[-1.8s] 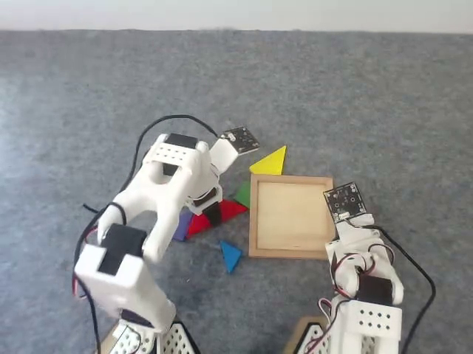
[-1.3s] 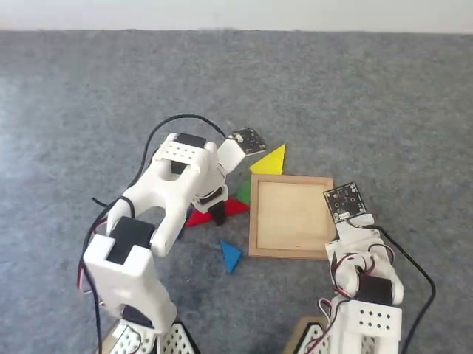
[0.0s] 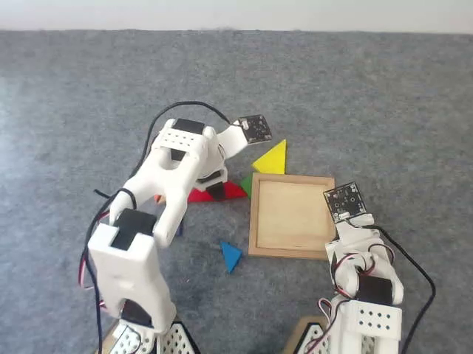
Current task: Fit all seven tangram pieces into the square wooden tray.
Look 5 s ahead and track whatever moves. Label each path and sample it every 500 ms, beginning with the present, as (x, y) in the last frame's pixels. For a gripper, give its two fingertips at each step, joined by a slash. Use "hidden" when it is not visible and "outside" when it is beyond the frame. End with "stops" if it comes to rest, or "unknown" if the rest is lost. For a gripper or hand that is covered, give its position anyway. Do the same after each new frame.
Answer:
large red triangle: (212, 192) (214, 185) (215, 181) (215, 181) (214, 180) (212, 179) (214, 179) (217, 181) (227, 183) (244, 184) (263, 181)
large yellow triangle: (274, 164) (282, 164) (286, 164) stops
green square: (255, 188) (260, 184) (263, 181) (263, 181) (263, 181) (263, 181) (263, 181) (263, 181) hidden hidden hidden
left gripper: (220, 200)/(206, 181) (218, 195)/(206, 175) (220, 184)/(202, 167) (224, 182)/(197, 159) (220, 182)/(194, 157) (219, 191)/(200, 165) (222, 190)/(205, 166) (220, 174)/(211, 164) (231, 189)/(221, 173) (247, 193)/(236, 179) (268, 185)/(257, 178)

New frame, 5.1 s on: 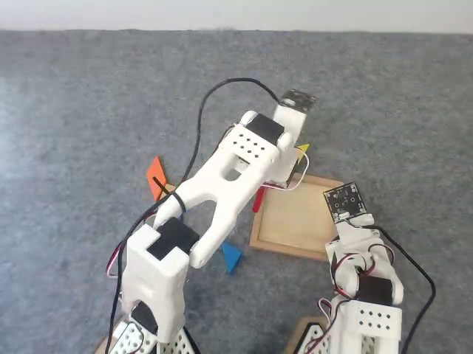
large red triangle: (267, 181) (268, 187) (279, 204) (284, 207) (289, 211) (294, 215) (294, 215) (294, 215) (294, 214) (298, 214) (314, 218)
square wooden tray: (299, 215) (299, 215) (299, 215) (299, 215) (299, 215) (299, 215) (299, 215) (299, 215) (299, 214) (302, 214) (317, 217)
left gripper: (272, 183)/(261, 178) (274, 187)/(262, 186) (285, 203)/(271, 199) (275, 191)/(261, 186) (266, 179)/(251, 174) (257, 167)/(240, 161) (197, 174)/(180, 173) (160, 194)/(143, 196) stops
right gripper: (342, 260)/(356, 257) (342, 260)/(356, 257) (342, 260)/(356, 257) (342, 260)/(356, 257) (342, 260)/(356, 257) (342, 260)/(356, 257) (342, 257)/(356, 254) (343, 248)/(358, 244) (340, 224)/(358, 221) (337, 212)/(355, 210) (350, 209)/(365, 207)

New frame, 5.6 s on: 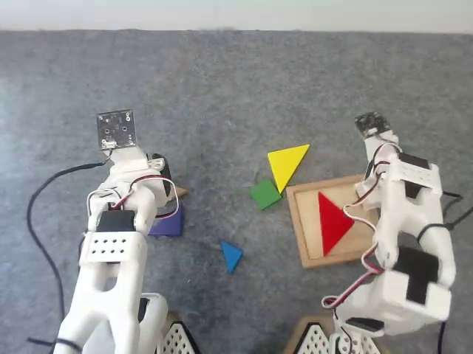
large yellow triangle: (286, 164) (286, 164) (285, 164) (285, 164) (284, 164) (283, 164) (283, 164) (282, 164) (281, 164) (306, 147) (323, 142)
right gripper: (366, 206)/(378, 203) (338, 186)/(355, 187) (311, 166)/(332, 172) (290, 154)/(314, 163) (278, 156)/(305, 166) (267, 158)/(296, 168) (264, 158)/(291, 168) (267, 157)/(290, 167) (269, 155)/(289, 166) (299, 141)/(317, 144) (329, 138)/(346, 132)

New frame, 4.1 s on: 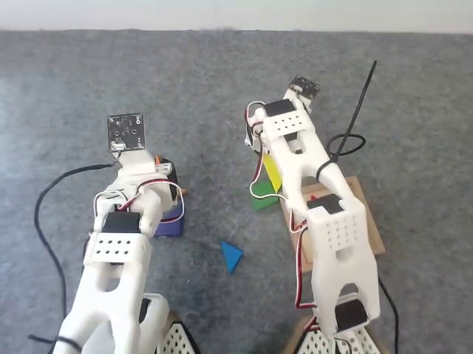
large red triangle: (326, 226) (326, 226) (325, 226) (324, 226) (320, 228) (306, 232) (300, 234) stops
large yellow triangle: (281, 164) (312, 143) (316, 153) (293, 186) (292, 186) (290, 186) (287, 188) (286, 188) (289, 192) (295, 199) (303, 207)
green square: (264, 195) (262, 196) (260, 196) (259, 196) (259, 196) (257, 197) (253, 197) stops
square wooden tray: (331, 224) (331, 224) (331, 224) (331, 224) (331, 224) (326, 225) (320, 227) stops
right gripper: (269, 155)/(288, 165) (306, 137)/(324, 138) (331, 149)/(346, 141) (335, 189)/(348, 176) (331, 205)/(343, 195) (311, 216)/(323, 207) (302, 210)/(314, 204) (282, 186)/(295, 180) (280, 184)/(293, 179) (299, 192)/(312, 188) (328, 202)/(341, 198)

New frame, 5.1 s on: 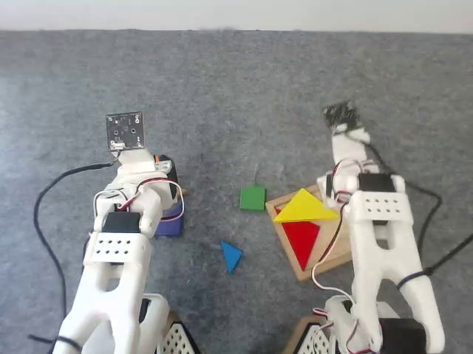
large yellow triangle: (305, 209) (305, 209) (296, 203) (292, 201) (292, 201) hidden hidden (298, 202) hidden (301, 204) (316, 212)
right gripper: (333, 204)/(347, 200) (335, 207)/(349, 202) (327, 226)/(339, 219) (311, 230)/(323, 223) (286, 215)/(298, 208) (262, 216)/(273, 208) (262, 219)/(273, 211) (268, 236)/(279, 227) (270, 227)/(281, 218) (267, 223)/(278, 215) (276, 237)/(287, 229)

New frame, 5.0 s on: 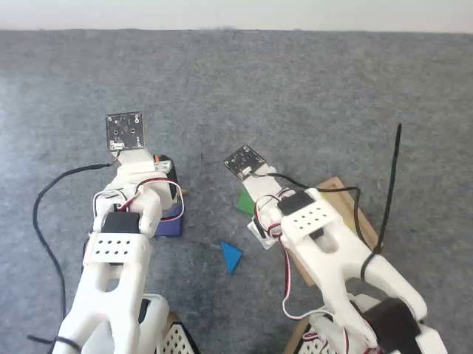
large red triangle: (305, 240) (305, 240) (305, 240) (305, 240) (305, 239) (307, 236) (305, 238) (304, 234) (304, 229) stops
large yellow triangle: (316, 212) (316, 212) (316, 212) (316, 212) (312, 214) (312, 210) (308, 211) (318, 197) (328, 183) (335, 163) (339, 158)
square wooden tray: (323, 231) (323, 231) (323, 231) (323, 231) (323, 230) (324, 226) (323, 228) (322, 223) (321, 218) stops
right gripper: (276, 237)/(287, 229) (332, 236)/(345, 229) (347, 241)/(358, 232) (334, 247)/(343, 235) (337, 242)/(341, 224) (338, 235)/(341, 217) (335, 229)/(339, 213) (346, 212)/(351, 198) (357, 195)/(364, 183) (353, 188)/(359, 178) (358, 186)/(369, 169)

